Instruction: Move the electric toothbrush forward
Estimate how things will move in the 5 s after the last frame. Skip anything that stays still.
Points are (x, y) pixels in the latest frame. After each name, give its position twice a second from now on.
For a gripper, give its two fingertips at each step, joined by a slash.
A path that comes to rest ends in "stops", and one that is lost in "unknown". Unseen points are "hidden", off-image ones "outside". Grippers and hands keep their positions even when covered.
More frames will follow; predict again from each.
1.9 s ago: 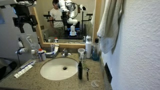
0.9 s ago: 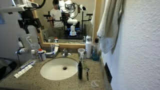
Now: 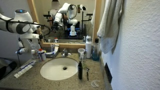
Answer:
black and white electric toothbrush: (40, 45) (40, 45) (40, 45) (40, 45) (40, 45) (40, 45) (40, 45) (40, 45) (40, 43) (39, 41) (39, 39)
gripper: (41, 40)/(32, 41) (38, 42)/(30, 43) (41, 43)/(33, 44) (42, 43)/(35, 44) (42, 43)/(37, 44) (41, 43)/(39, 44) (41, 43)/(39, 43) (41, 42)/(38, 42) (41, 40)/(39, 41) (40, 38)/(38, 38) (39, 36)/(37, 36)

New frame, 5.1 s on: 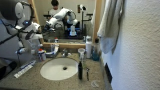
black and white electric toothbrush: (39, 39) (39, 39) (39, 42) (39, 44) (39, 45) (39, 44) (40, 40) (42, 37) (44, 35) (48, 39) (45, 44)
gripper: (39, 35)/(37, 36) (39, 35)/(37, 35) (40, 39)/(37, 39) (40, 41)/(38, 41) (40, 42)/(38, 43) (40, 41)/(38, 42) (40, 37)/(38, 37) (41, 32)/(39, 32) (45, 30)/(43, 30) (50, 35)/(47, 35) (47, 43)/(45, 43)

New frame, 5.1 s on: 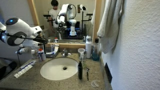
black and white electric toothbrush: (44, 45) (40, 46) (36, 46) (33, 47) (33, 46) (33, 47) (32, 49) (31, 51) (30, 52) (34, 55) (36, 57)
gripper: (46, 43)/(44, 43) (42, 43)/(40, 43) (37, 44)/(35, 44) (35, 45)/(32, 45) (35, 43)/(33, 43) (35, 44)/(33, 44) (35, 47)/(32, 47) (35, 48)/(32, 48) (32, 49)/(29, 49) (37, 52)/(34, 52) (39, 54)/(36, 54)

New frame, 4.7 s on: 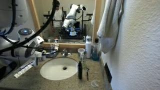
black and white electric toothbrush: (36, 57) (36, 56) (37, 56) (38, 55) (39, 55) (40, 54) (40, 54) stops
gripper: (39, 53)/(36, 53) (38, 53)/(35, 53) (37, 52)/(34, 52) (37, 51)/(34, 51) (36, 51)/(33, 51) (36, 50)/(33, 51) (37, 50)/(34, 51) (37, 50)/(33, 51) (39, 49)/(31, 51) (39, 49)/(31, 51) (38, 49)/(29, 51)

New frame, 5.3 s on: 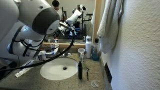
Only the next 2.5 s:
gripper: (38, 49)/(29, 51) (39, 49)/(30, 50) (38, 48)/(29, 49) (38, 48)/(29, 49) (38, 50)/(29, 50) (38, 52)/(28, 53)

